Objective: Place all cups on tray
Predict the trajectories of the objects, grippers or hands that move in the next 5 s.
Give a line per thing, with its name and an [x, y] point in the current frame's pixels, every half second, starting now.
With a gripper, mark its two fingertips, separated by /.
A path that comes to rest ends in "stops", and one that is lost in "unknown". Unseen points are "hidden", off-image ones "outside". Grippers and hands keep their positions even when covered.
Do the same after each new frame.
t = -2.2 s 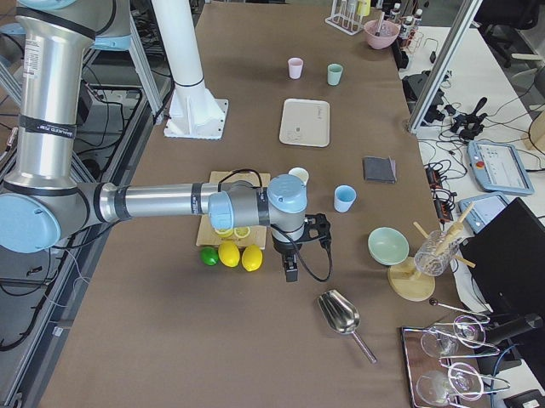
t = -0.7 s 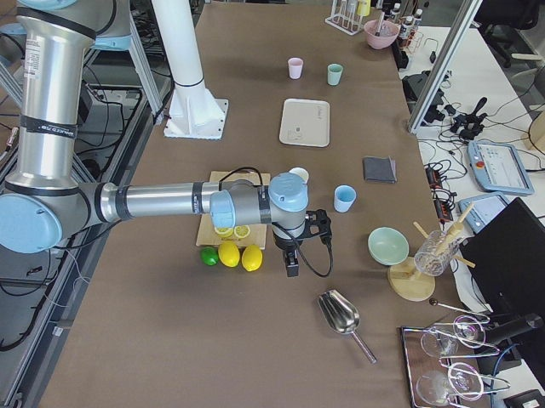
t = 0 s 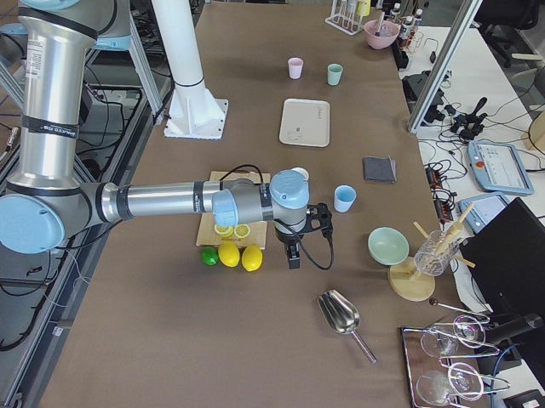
cream white cup: [298, 180] [298, 180] [298, 180] [298, 180] [298, 176] [299, 172] [298, 154] [297, 133] [294, 126] stops
robot's left gripper: outside outside outside outside outside/[296, 2] [292, 11]/[294, 17] [288, 31]/[290, 37] [291, 48]/[293, 54] [294, 55]/[296, 61] [294, 60]/[295, 64] [297, 62]/[297, 62]
robot's right gripper: [288, 234]/[293, 262] [296, 202]/[298, 226] [297, 179]/[298, 200] [302, 179]/[303, 197] [300, 183]/[300, 197] [299, 182]/[299, 183] [299, 155]/[299, 156] [298, 134]/[298, 135] [294, 130]/[294, 130] stops

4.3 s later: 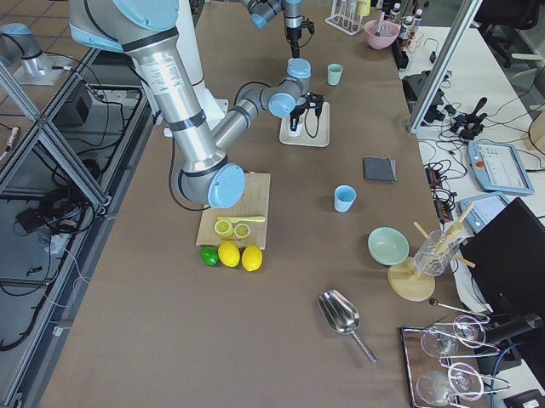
blue cup: [344, 198] [344, 198] [344, 198] [344, 198] [344, 198] [344, 198] [344, 198] [344, 197] [342, 183] [340, 169] [334, 147]
pink cup: [295, 68] [299, 72] [303, 77] hidden hidden [298, 99] stops
robot's left gripper: [294, 58]/[296, 63] [295, 62]/[295, 63] [301, 67]/[301, 67] [300, 81]/[300, 81] [297, 90]/[297, 90] [297, 94]/[297, 95] [298, 91]/[301, 95] [312, 73]/[316, 82] [320, 60]/[325, 68] [326, 43]/[329, 53] [332, 47]/[333, 57]
robot's right gripper: [294, 129]/[293, 130] [292, 131]/[292, 132] [292, 130]/[292, 131] [296, 124]/[295, 132] [315, 128]/[314, 146] [329, 151]/[332, 169] [340, 175]/[345, 194] [343, 191]/[346, 210] [342, 199]/[344, 215] [341, 182]/[341, 184] [330, 140]/[330, 141]

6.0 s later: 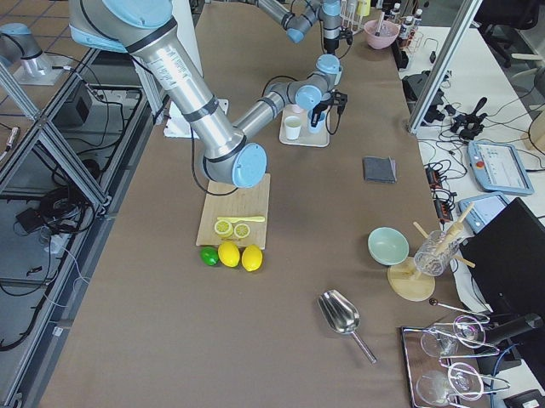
green cup: [335, 74] [336, 75] hidden hidden hidden hidden [318, 105] stops
robot's left gripper: [330, 66]/[332, 71] [335, 69]/[335, 70] [327, 83]/[327, 83] [317, 97]/[317, 98] [316, 91]/[320, 97] [322, 46]/[325, 54] [321, 5]/[318, 14] outside outside stops
robot's right gripper: [313, 125]/[313, 126] [311, 127]/[310, 128] [315, 120]/[313, 131] [324, 117]/[321, 134] [325, 122]/[321, 140] [330, 137]/[330, 155] [325, 181]/[329, 202] [315, 214]/[320, 239] [307, 231]/[312, 258] [301, 239]/[305, 267] [297, 237]/[301, 265]

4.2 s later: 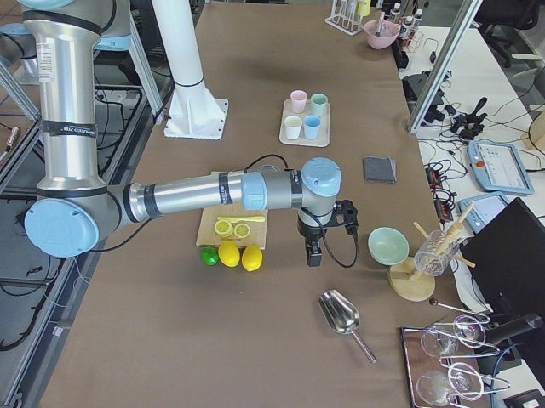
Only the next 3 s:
robot's right gripper: [306, 234]/[311, 262] [299, 239]/[302, 268] stops

